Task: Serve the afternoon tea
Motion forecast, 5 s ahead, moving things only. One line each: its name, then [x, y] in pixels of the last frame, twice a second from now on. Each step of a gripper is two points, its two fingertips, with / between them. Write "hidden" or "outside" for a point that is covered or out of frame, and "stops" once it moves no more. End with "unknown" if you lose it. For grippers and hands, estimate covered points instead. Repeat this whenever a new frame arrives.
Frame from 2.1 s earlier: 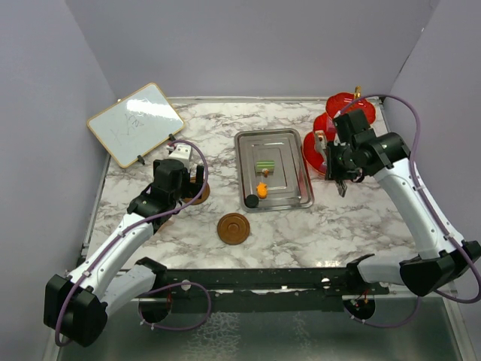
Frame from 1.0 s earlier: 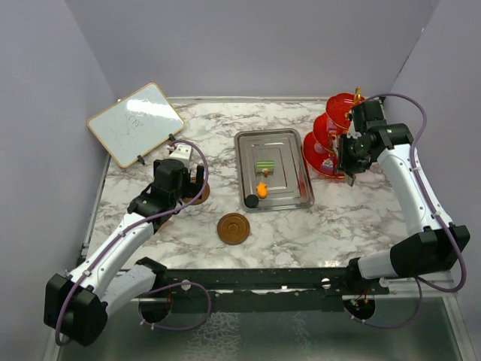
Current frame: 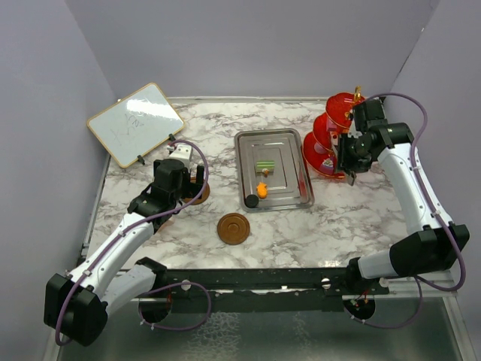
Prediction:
metal tongs: [343, 160] [345, 160] [327, 166] [309, 171] [293, 177] [289, 180] [287, 185] [284, 178] [283, 161] [283, 170] [280, 177]
green layered cake slice: [265, 167] [265, 167] [265, 167] [265, 167] [265, 167] [265, 167] [264, 166] [262, 160] [256, 143] [258, 156] [258, 166]
robot's right gripper: [337, 171]/[347, 172] [338, 168]/[348, 169] [327, 175]/[334, 175] [307, 185]/[314, 184] [297, 190]/[303, 185] [296, 191]/[301, 183] [298, 190]/[303, 181] [298, 187]/[302, 178] [288, 168]/[291, 164] [297, 190]/[300, 187] [284, 195]/[288, 193]

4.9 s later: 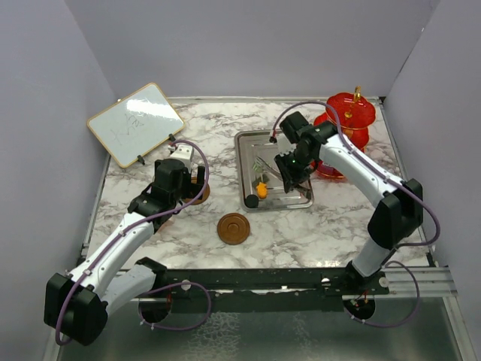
metal tongs: [283, 178] [271, 173] [275, 162] [279, 179] [278, 180] [276, 178] [274, 176] [269, 167] [281, 175] [297, 188] [299, 192]
green layered cake slice: [259, 167] [256, 164] [258, 162] [258, 160] [258, 160] [258, 159] [257, 159] [252, 150] [264, 159] [280, 176] [282, 181]
robot's right gripper: [286, 191]/[290, 190] [275, 188]/[280, 186] [274, 174]/[281, 172] [275, 191]/[282, 192] [267, 189]/[275, 193] [269, 191]/[276, 195] [263, 185]/[269, 190] [261, 180]/[264, 182] [287, 184]/[291, 184] [303, 202]/[308, 201] [299, 206]/[307, 205]

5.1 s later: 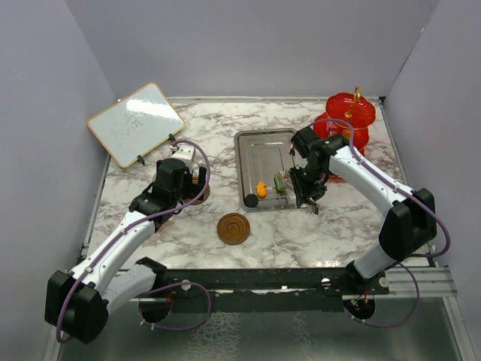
metal tongs: [299, 193] [297, 193] [301, 179] [321, 174] [341, 170] [354, 165] [353, 158] [350, 154] [350, 155] [350, 164] [335, 166]
green layered cake slice: [281, 182] [279, 185] [283, 162] [309, 154] [335, 145] [352, 138] [348, 134] [345, 133] stops
robot's right gripper: [298, 206]/[306, 205] [296, 206]/[304, 205] [301, 194]/[307, 193] [325, 184]/[332, 185] [347, 182]/[354, 183] [347, 178]/[354, 180] [347, 170]/[354, 171] [344, 167]/[353, 169] [346, 166]/[357, 167] [342, 175]/[352, 177] [329, 177]/[337, 178]

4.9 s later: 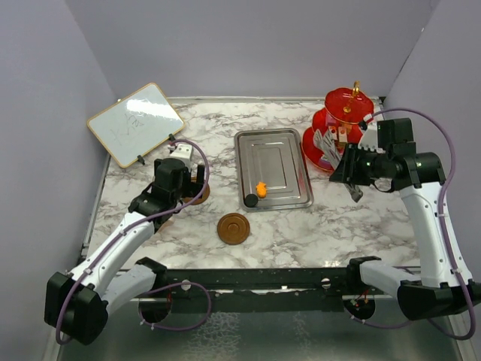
metal tongs: [337, 165] [327, 171] [306, 177] [296, 184] [294, 196] [292, 201] [289, 200] [286, 199] [286, 199] [288, 179] [306, 146]
orange fish-shaped pastry: [262, 190] [262, 190] [262, 190] [262, 190] [262, 190] [262, 189] [264, 187] [266, 185] [268, 183] [268, 159] [292, 115]
robot's left gripper: [171, 177]/[199, 181] [162, 175]/[191, 178] [159, 174]/[188, 176] stops
robot's right gripper: [331, 178]/[340, 179] [320, 184]/[327, 184] [303, 193]/[309, 191] [293, 200]/[298, 198] [291, 213]/[298, 210] [291, 216]/[298, 214] [286, 216]/[294, 213] [286, 212]/[294, 208] [287, 212]/[295, 208] [288, 195]/[295, 192] [301, 157]/[309, 155]

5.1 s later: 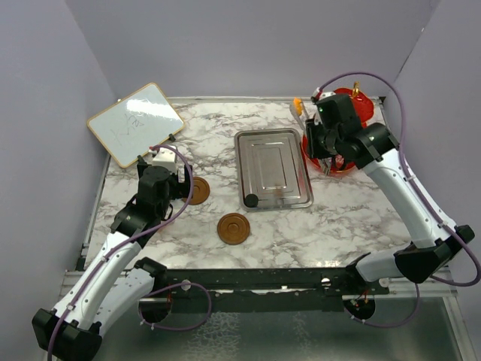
metal tongs: [311, 138] [323, 132] [341, 127] [343, 129] [342, 131] [343, 132] [341, 129] [329, 135] [309, 166] [289, 196] [278, 208]
orange fish-shaped pastry: [298, 105] [314, 100] [336, 95] [337, 98] [338, 101] [338, 103] [336, 107] stops
robot's right gripper: [308, 150]/[316, 149] [322, 145]/[330, 144] [340, 139]/[348, 139] [340, 141]/[348, 141] [341, 143]/[348, 143] [339, 143]/[350, 143] [337, 139]/[348, 139] [316, 154]/[324, 153] [290, 207]/[297, 204] [286, 222]/[294, 218] [281, 224]/[290, 219]

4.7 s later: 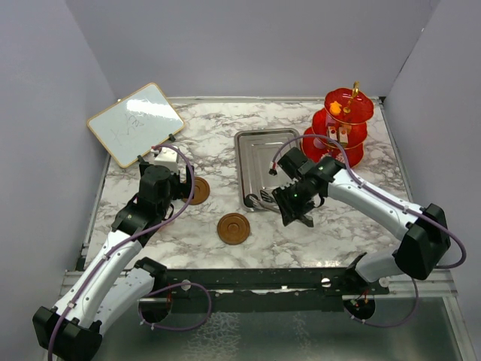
metal tongs: [280, 208] [277, 208] [280, 202] [280, 202] [280, 202] [280, 202] [280, 202] [281, 198] [286, 182] [319, 154] [353, 147]
black round cookie: [251, 201] [253, 199] [262, 190] [261, 190] [261, 190] [262, 190] [262, 190] [262, 184] [267, 163] [307, 120] [350, 114]
robot's right gripper: [285, 224]/[293, 219] [280, 224]/[289, 218] [282, 213]/[291, 208] [281, 214]/[292, 208] [282, 215]/[291, 210] [282, 215]/[291, 210] [283, 216]/[292, 210] [283, 213]/[291, 208] [287, 196]/[295, 193] [317, 168]/[327, 166] [348, 158]/[359, 159]

